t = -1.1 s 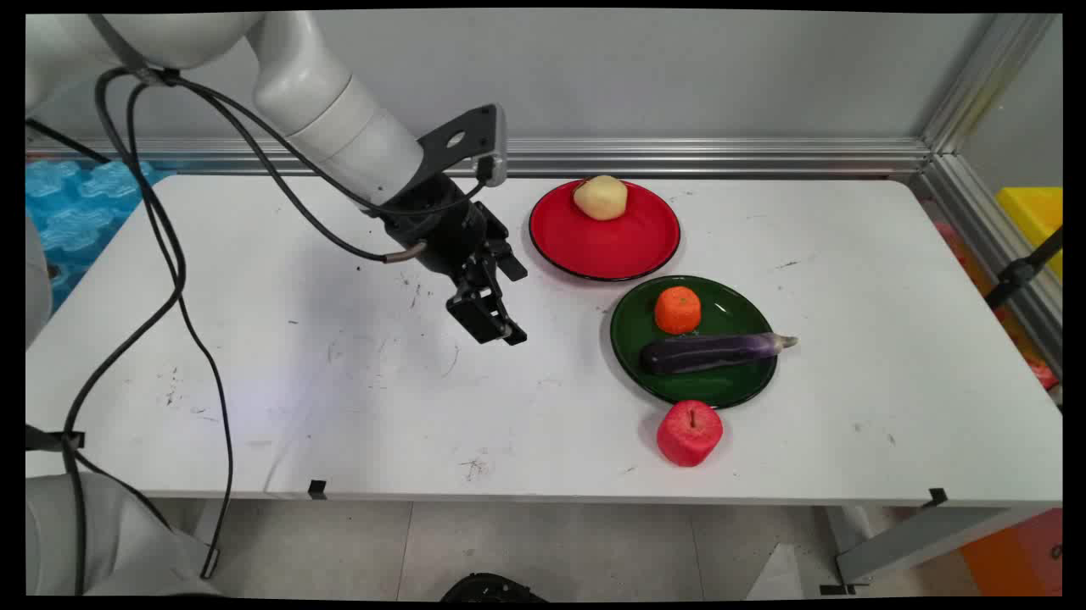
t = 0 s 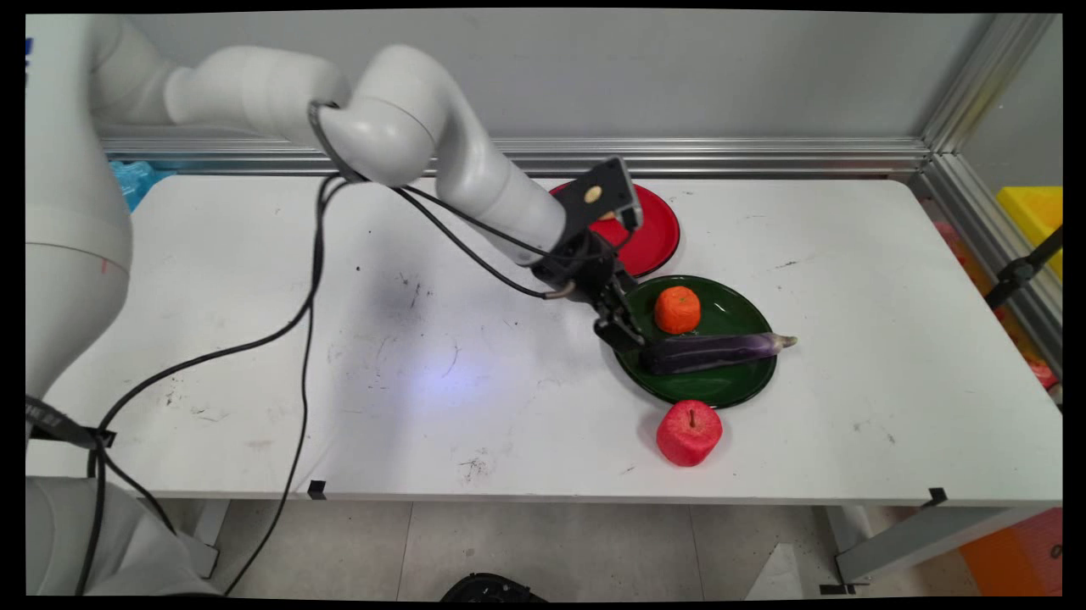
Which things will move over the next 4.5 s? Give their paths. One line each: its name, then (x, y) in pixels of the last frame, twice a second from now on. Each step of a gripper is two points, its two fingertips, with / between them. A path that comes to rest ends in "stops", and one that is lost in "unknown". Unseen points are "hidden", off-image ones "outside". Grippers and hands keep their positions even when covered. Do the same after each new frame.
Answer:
purple eggplant: (713, 352) (713, 352) (713, 352) (713, 349) (711, 327) (699, 290) (662, 249) (632, 221) (616, 218) (609, 225)
robot gripper: (640, 347)/(645, 329) (663, 364)/(671, 339) (675, 369)/(677, 339) (685, 365)/(684, 340) (685, 345)/(684, 321) (672, 308)/(674, 285) (637, 265)/(639, 243) (609, 234)/(611, 213) (594, 231)/(596, 209) (587, 238)/(589, 211)

